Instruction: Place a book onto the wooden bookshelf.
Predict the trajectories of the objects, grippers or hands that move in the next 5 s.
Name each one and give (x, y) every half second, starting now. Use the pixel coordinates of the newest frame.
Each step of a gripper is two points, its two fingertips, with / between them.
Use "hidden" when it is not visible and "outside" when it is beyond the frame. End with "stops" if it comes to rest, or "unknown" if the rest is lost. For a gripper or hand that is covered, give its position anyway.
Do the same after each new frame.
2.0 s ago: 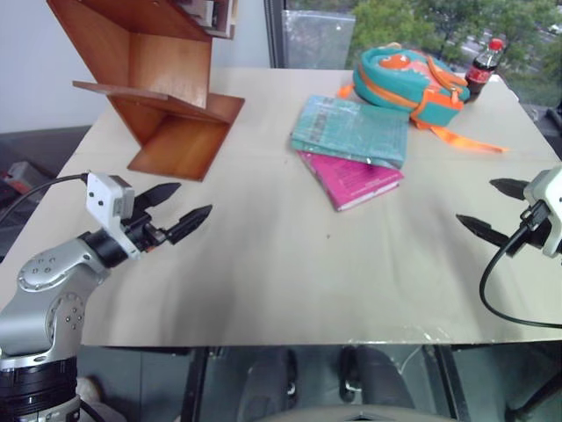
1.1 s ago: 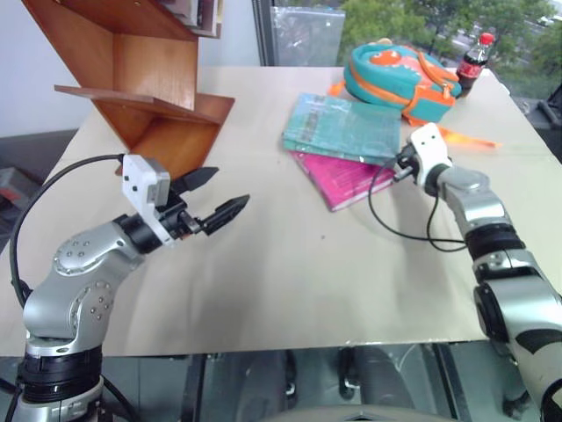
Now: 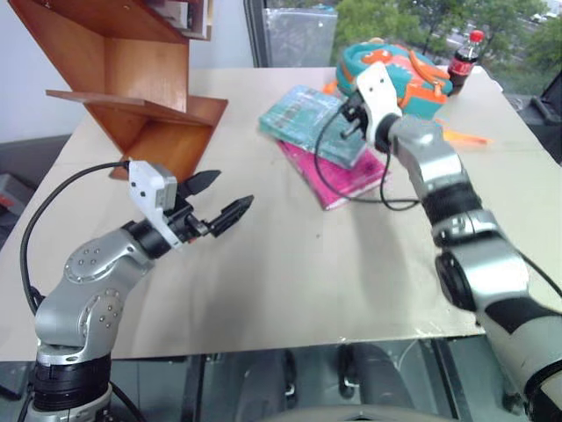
teal book: (319, 125) (316, 123) (311, 130) (310, 130) (305, 134) (305, 134) (304, 131) (312, 132) (310, 138) (310, 148) (307, 162)
left gripper: (220, 171)/(254, 196) (211, 178)/(246, 200) (215, 172)/(251, 194) (220, 176)/(253, 200) (207, 183)/(241, 210) (211, 177)/(244, 201) (207, 176)/(241, 200) (226, 178)/(252, 177) (256, 176)/(268, 166) (272, 179)/(280, 168) (282, 186)/(288, 176)
right gripper: (346, 106)/(336, 112) (322, 142)/(313, 149) (341, 114)/(332, 120) (320, 140)/(311, 147) (306, 156)/(297, 164) (377, 148)/(368, 155) (330, 171)/(320, 178) (360, 174)/(339, 200) (379, 161)/(350, 197) (388, 152)/(356, 187) (393, 149)/(358, 186)

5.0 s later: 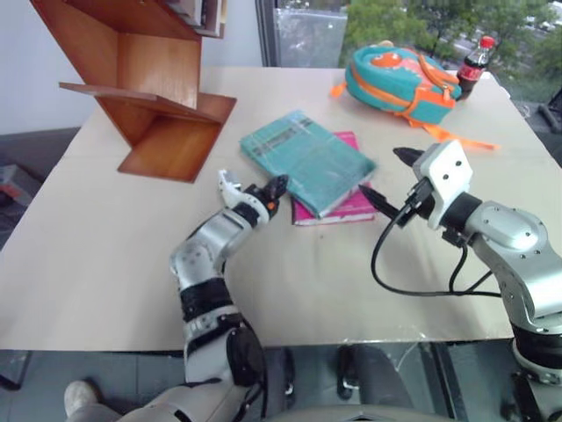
teal book: (307, 162) (308, 165) (309, 168) (308, 160) (285, 119) (215, 26) (141, 58) (125, 84) (128, 80) (131, 80) (134, 80)
left gripper: (282, 186)/(288, 176) (284, 179)/(290, 167) (289, 172)/(295, 160) (290, 171)/(294, 161) (268, 134)/(273, 122) (203, 42)/(211, 24) (170, 74)/(174, 56) (132, 96)/(141, 89) (109, 106)/(128, 141) (161, 130)/(183, 158) (213, 155)/(238, 175)
right gripper: (393, 149)/(358, 186) (392, 154)/(358, 191) (393, 157)/(359, 195) (398, 164)/(365, 205) (435, 145)/(397, 188) (431, 131)/(396, 170) (418, 136)/(383, 175) (411, 137)/(377, 177) (392, 138)/(366, 180) (409, 158)/(383, 197) (426, 178)/(400, 213)

